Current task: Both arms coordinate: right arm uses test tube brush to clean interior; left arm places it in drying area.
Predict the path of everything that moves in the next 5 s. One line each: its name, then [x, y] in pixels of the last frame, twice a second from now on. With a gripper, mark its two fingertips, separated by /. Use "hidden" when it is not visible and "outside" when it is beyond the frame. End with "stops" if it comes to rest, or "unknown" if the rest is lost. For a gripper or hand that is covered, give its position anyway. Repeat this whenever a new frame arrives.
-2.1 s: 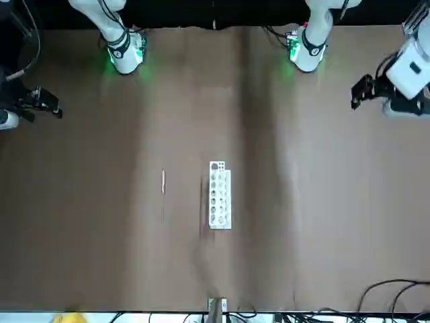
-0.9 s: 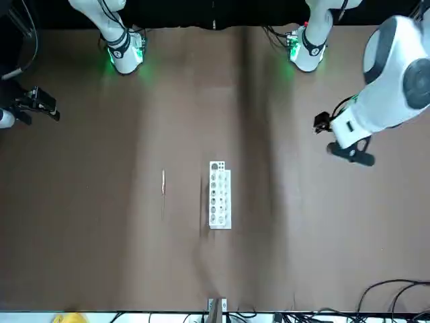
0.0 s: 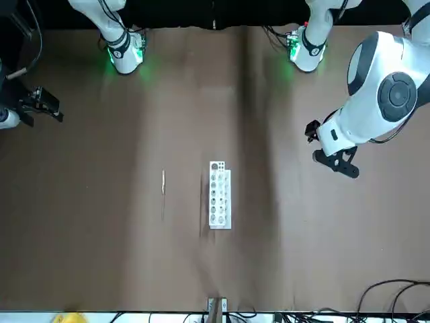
left gripper: [62, 121]/[33, 125] [70, 125]/[42, 130] [105, 147]/[78, 151] [145, 186]/[123, 191] [166, 202]/[148, 206] [169, 209]/[153, 211] [170, 206]/[155, 209] [168, 205]/[157, 207] [167, 205]/[161, 206] [165, 204]/[162, 205] [166, 198]/[164, 200]
right gripper: [309, 142]/[327, 155] [314, 144]/[333, 157] [316, 145]/[337, 157] [316, 145]/[336, 157] [316, 144]/[337, 156] [327, 141]/[350, 151] [338, 139]/[364, 145] [349, 140]/[377, 141] [353, 136]/[382, 136] [355, 132]/[384, 132] [355, 133]/[384, 133]

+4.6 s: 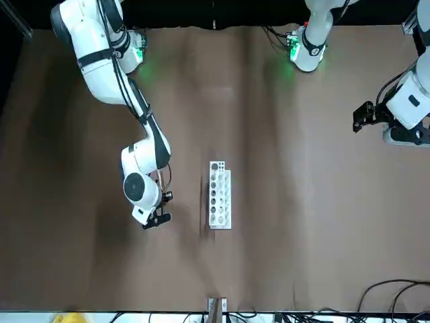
test tube brush: [163, 194] hidden hidden hidden [190, 181] [200, 182] [204, 188] [209, 196] [213, 198] stops
left gripper: [165, 203]/[162, 204] [167, 197]/[164, 198] [169, 191]/[167, 193] [181, 183]/[181, 186] [193, 180]/[193, 182] [203, 179]/[203, 182] [206, 186]/[206, 188] [211, 194]/[211, 196] [215, 196]/[215, 199] [219, 197]/[218, 201] [218, 199]/[218, 202]

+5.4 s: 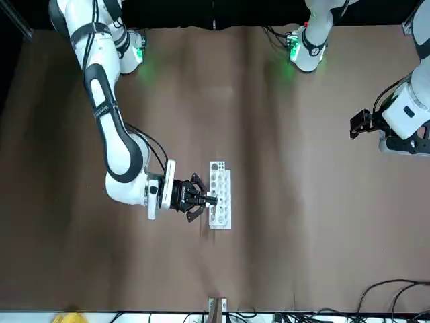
left gripper: [217, 200]/[217, 203] [218, 200]/[217, 202] [216, 201]/[216, 204] [215, 202]/[215, 206] [214, 204]/[213, 208] [212, 207]/[211, 210] [214, 204]/[214, 207] stops

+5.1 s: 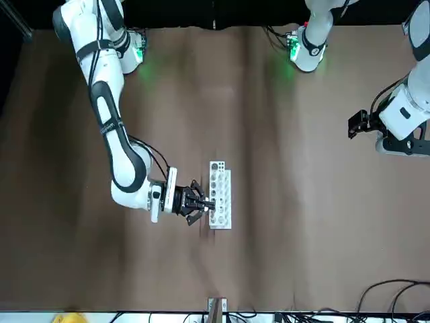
test tube brush: [213, 206] [213, 207] [214, 207] [213, 204] [213, 202] [199, 206] [177, 214] [161, 207] [149, 206] [141, 202] [151, 203]
left gripper: [215, 205]/[215, 207] [215, 205]/[215, 208] [216, 206]/[216, 209] [215, 203]/[215, 206] [215, 200]/[214, 203] [201, 204]/[200, 207] [179, 213]/[178, 217] [163, 207]/[162, 210] [151, 208]/[150, 211] [145, 205]/[144, 208] [153, 208]/[152, 211]
right gripper: [351, 139]/[379, 141] [350, 139]/[379, 141] [350, 139]/[378, 141] [348, 138]/[375, 141] [345, 138]/[373, 142] [337, 141]/[362, 152] [326, 147]/[345, 168] [310, 157]/[320, 186] [282, 175]/[284, 207] [251, 189]/[253, 220] [228, 197]/[231, 227]

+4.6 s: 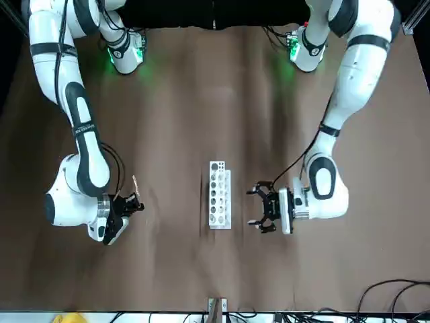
test tube brush: [140, 202] [154, 204] [167, 200] stops
left gripper: [144, 205]/[143, 208] [156, 209]/[154, 212] [169, 205]/[167, 208] [169, 206]/[167, 209] [153, 196]/[147, 200] [136, 186]/[126, 190] [97, 155]/[70, 160] [82, 133]/[54, 137] [78, 130]/[49, 132] [74, 127]/[46, 128] [73, 126]/[45, 127]
right gripper: [247, 192]/[248, 223] [224, 198]/[227, 228] [214, 199]/[218, 229] [210, 199]/[212, 224] [209, 201]/[211, 222] [209, 204]/[210, 221] stops

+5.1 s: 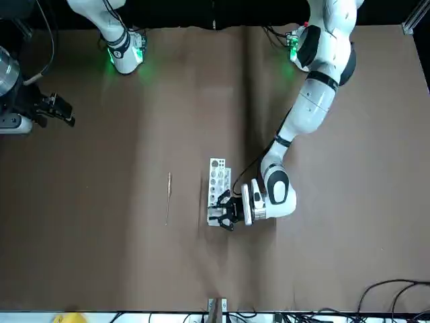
clear glass test tube: [212, 209] [213, 209] [213, 210] [213, 212] [213, 215] [213, 215] [215, 208] [222, 195] [229, 182] [230, 175] [230, 168]
left gripper: [73, 126]/[46, 127] [72, 126]/[44, 127] [72, 126]/[44, 127] [72, 126]/[44, 127] [72, 126]/[44, 127] [72, 126]/[44, 127] [73, 126]/[45, 127] [80, 125]/[52, 127] [86, 124]/[59, 127] stops
right gripper: [208, 207]/[209, 218] [212, 209]/[210, 218] [213, 210]/[210, 219] [213, 212]/[210, 221] [213, 214]/[209, 223] [211, 213]/[210, 223] [210, 208]/[215, 216] [219, 195]/[222, 202] [227, 183]/[228, 190] [228, 180]/[229, 185] [230, 176]/[230, 180]

